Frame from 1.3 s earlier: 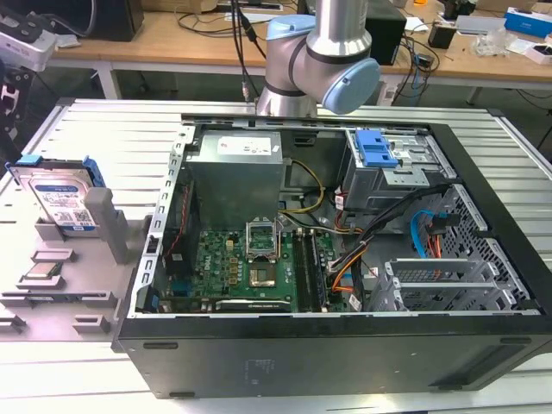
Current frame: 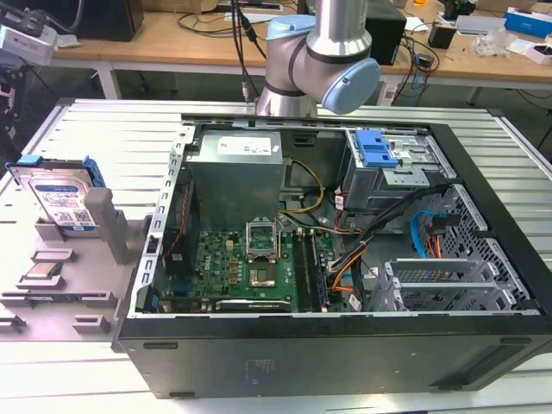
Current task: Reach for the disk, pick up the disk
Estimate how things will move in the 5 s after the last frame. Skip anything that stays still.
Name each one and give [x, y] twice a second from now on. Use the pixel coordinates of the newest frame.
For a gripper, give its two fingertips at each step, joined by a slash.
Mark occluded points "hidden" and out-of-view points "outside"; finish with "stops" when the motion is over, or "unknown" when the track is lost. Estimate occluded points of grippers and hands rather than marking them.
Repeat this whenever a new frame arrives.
black two-finger gripper: [0, 171]/[16, 159] [0, 171]/[15, 158] [0, 172]/[14, 158] [0, 173]/[14, 157] [0, 173]/[13, 156] [0, 171]/[13, 155] [0, 169]/[12, 151] [0, 165]/[14, 145] [1, 163]/[17, 141] [7, 166]/[23, 144] [13, 169]/[30, 146]

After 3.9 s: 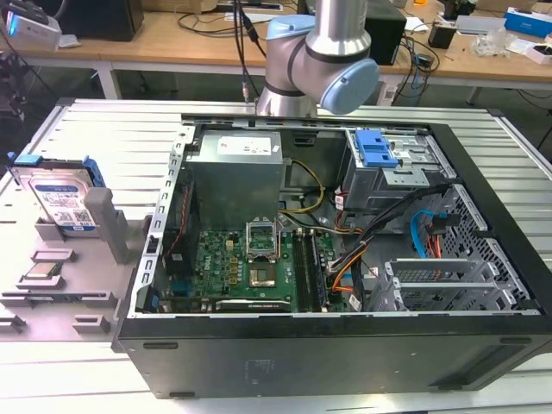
black two-finger gripper: [0, 162]/[16, 141] [6, 165]/[22, 143] [12, 168]/[29, 146] [18, 171]/[35, 148] [23, 174]/[41, 151] [25, 180]/[43, 155] [28, 185]/[45, 160] [30, 190]/[46, 164] [33, 196]/[48, 168] [34, 195]/[47, 171] [35, 194]/[46, 174]

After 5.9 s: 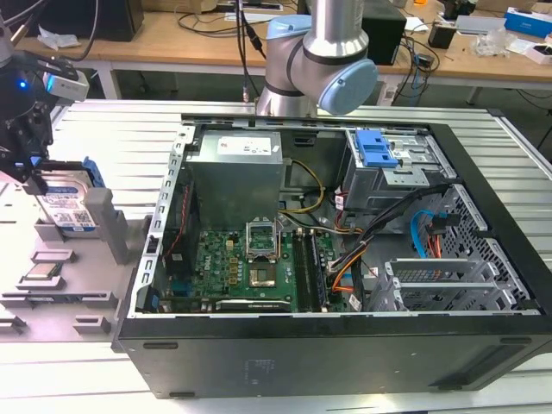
hard disk in blue caddy: [66, 199] [66, 199] [66, 199] [64, 196] [61, 190] [59, 186] [57, 181] [54, 176] [51, 172] [48, 167] [45, 161]
black two-finger gripper: [37, 192]/[43, 179] [37, 192]/[43, 179] [37, 192]/[43, 179] [36, 190]/[42, 176] [32, 184]/[38, 169] [29, 179]/[35, 164] [26, 173]/[32, 158] [22, 168]/[28, 153] [18, 162]/[24, 147] [15, 156]/[21, 141] [11, 149]/[17, 134]

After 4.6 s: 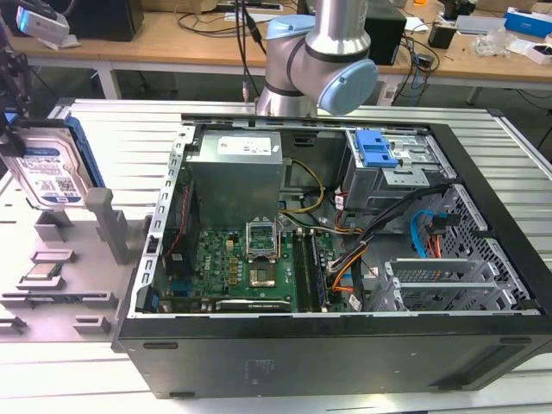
hard disk in blue caddy: [47, 166] [44, 159] [41, 152] [36, 143] [31, 134] [27, 126] [23, 118] [20, 110] [16, 102] [13, 94] [9, 86]
black two-finger gripper: [14, 154]/[20, 140] [10, 148]/[16, 133] [6, 139]/[12, 124] [1, 129]/[7, 115] outside outside outside outside outside outside outside

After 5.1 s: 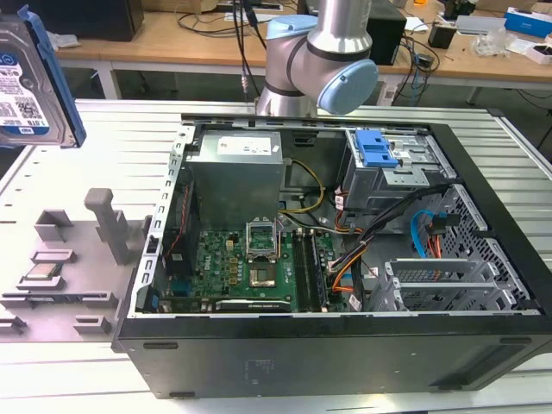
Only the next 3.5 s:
hard disk in blue caddy: [9, 85] [6, 74] [3, 64] [8, 60] [19, 60] [29, 60] [40, 60] [47, 59]

